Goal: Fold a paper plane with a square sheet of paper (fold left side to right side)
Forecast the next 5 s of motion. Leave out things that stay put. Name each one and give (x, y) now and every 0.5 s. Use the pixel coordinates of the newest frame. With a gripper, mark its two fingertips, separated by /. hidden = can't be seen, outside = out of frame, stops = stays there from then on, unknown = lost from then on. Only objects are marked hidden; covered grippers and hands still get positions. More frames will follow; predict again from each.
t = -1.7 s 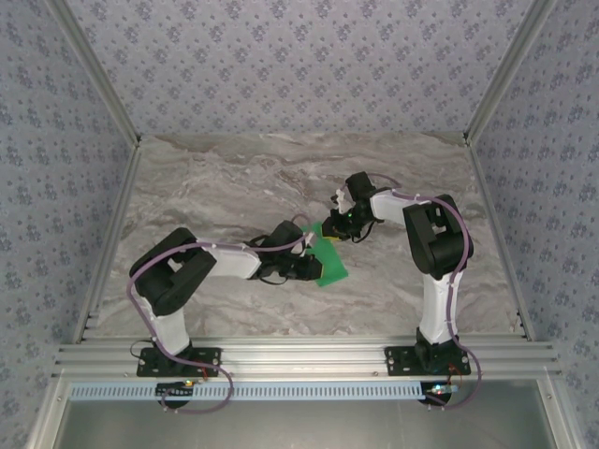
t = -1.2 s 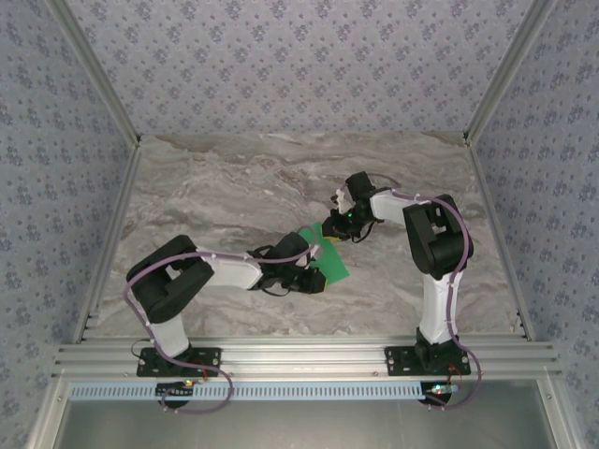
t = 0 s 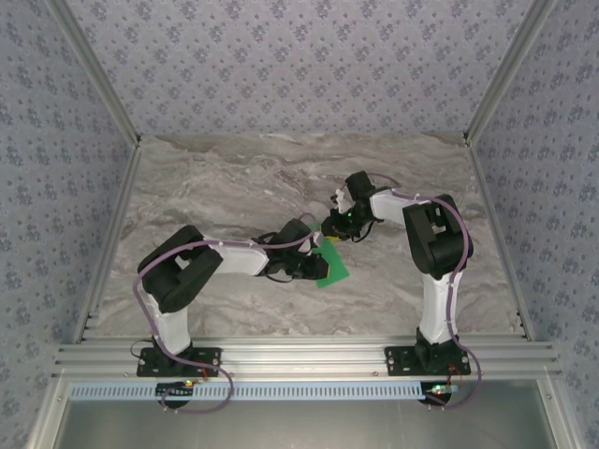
robot's left gripper: (324, 274)/(327, 274) (323, 274)/(326, 273) (323, 273)/(326, 273) (321, 270)/(323, 270) (306, 254)/(308, 254) (303, 245)/(305, 244) (310, 243)/(312, 243) (295, 223)/(297, 223) (274, 212)/(281, 210) (263, 256)/(275, 253) (261, 252)/(274, 248)
robot's right gripper: (321, 237)/(324, 238) (338, 210)/(344, 212) (337, 273)/(338, 273) (337, 275)/(339, 276) (338, 276)/(339, 276) (338, 275)/(339, 275) (338, 275)/(340, 276) (338, 275)/(340, 276) (338, 273)/(341, 274) (332, 248)/(345, 248) (324, 258)/(353, 259)

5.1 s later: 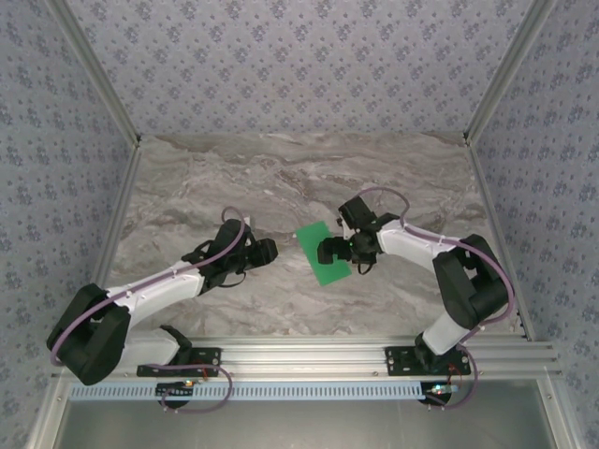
green paper sheet: (323, 253) (323, 253) (321, 252) (320, 252) (320, 252) (320, 248) (320, 243) (321, 236) (320, 233) (317, 236) (316, 237)
robot's left gripper: (261, 252)/(274, 248) (260, 252)/(273, 248) (258, 251)/(271, 248) (257, 251)/(270, 247) (264, 251)/(277, 251) (275, 261)/(287, 266) (282, 253)/(296, 262) (276, 249)/(292, 258) (274, 249)/(290, 258) (286, 257)/(304, 270) (314, 251)/(332, 267)
robot's right gripper: (323, 260)/(353, 260) (320, 265)/(350, 264) (310, 275)/(341, 272) (306, 269)/(335, 270) (313, 249)/(329, 254) (322, 243)/(322, 243) (320, 227)/(320, 227) (326, 218)/(326, 218) (318, 225)/(318, 225) (318, 223)/(324, 226) (318, 221)/(323, 224)

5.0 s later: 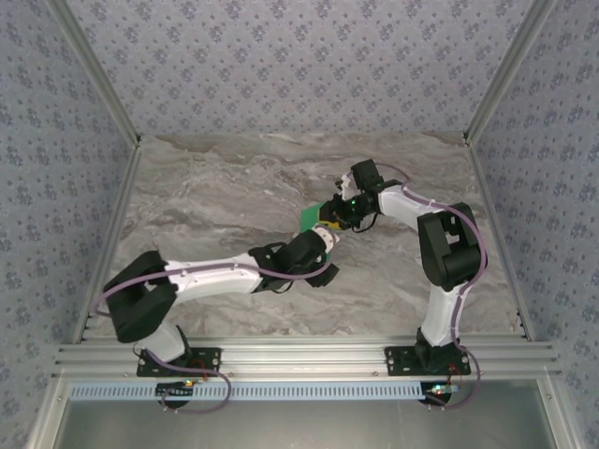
robot's left gripper: (314, 251)/(332, 267) (313, 252)/(331, 266) (316, 255)/(320, 258) (319, 257)/(319, 257) (315, 252)/(315, 252) (305, 251)/(305, 251) (304, 249)/(304, 249) stops
robot's right gripper: (318, 221)/(323, 224) (318, 221)/(323, 224) (317, 222)/(322, 225) (316, 219)/(325, 223) (339, 216)/(350, 220) (332, 261)/(332, 261) stops

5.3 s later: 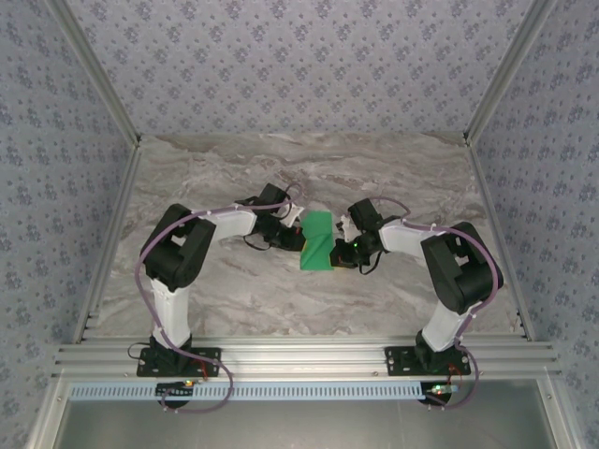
robot's left gripper: (304, 248)/(304, 248) (304, 248)/(304, 248) (304, 248)/(304, 248) (304, 248)/(304, 248) (304, 248)/(304, 248) (304, 248)/(304, 248) (304, 247)/(304, 247) (300, 244)/(304, 245) (303, 253)/(307, 253) (311, 264)/(315, 264) (309, 264)/(314, 264)
robot's right gripper: (332, 266)/(332, 266) (332, 266)/(332, 266) (332, 265)/(332, 266) (323, 247)/(323, 247) (312, 240)/(312, 240) (314, 242)/(314, 242) (317, 245)/(317, 245) stops

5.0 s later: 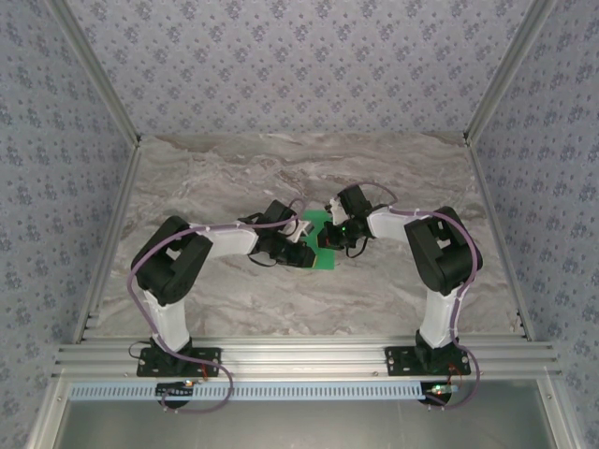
robot's right gripper: (318, 246)/(318, 246) (318, 246)/(318, 246) (320, 244)/(320, 244) (307, 251)/(307, 251) (310, 253)/(310, 253) (315, 250)/(315, 250) (330, 240)/(330, 240) (328, 231)/(328, 231) (320, 246)/(320, 246) stops

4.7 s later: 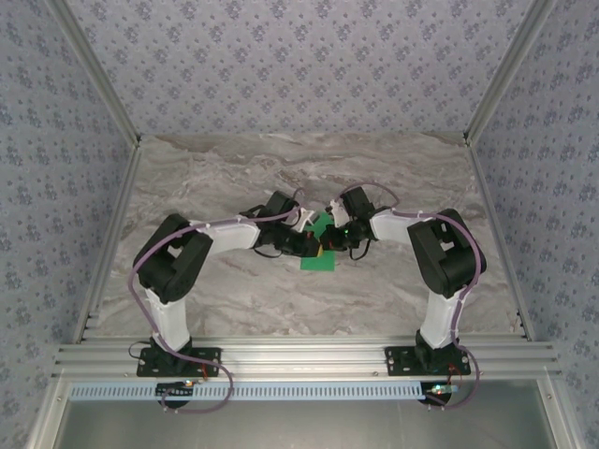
robot's left gripper: (320, 254)/(320, 254) (314, 261)/(314, 261) (309, 266)/(309, 266) (291, 273)/(291, 273) (311, 262)/(311, 262) (309, 265)/(309, 265) (309, 265)/(309, 265) (308, 266)/(308, 266) (310, 265)/(310, 265) (305, 266)/(308, 267) (288, 245)/(296, 245)
robot's right gripper: (321, 247)/(321, 247) (321, 247)/(321, 247) (322, 248)/(322, 248) (322, 248)/(322, 248) (322, 248)/(322, 248) (319, 246)/(319, 246) (313, 257)/(313, 257) (314, 259)/(314, 259) (329, 251)/(329, 251) (346, 236)/(348, 236) (332, 247)/(339, 251)

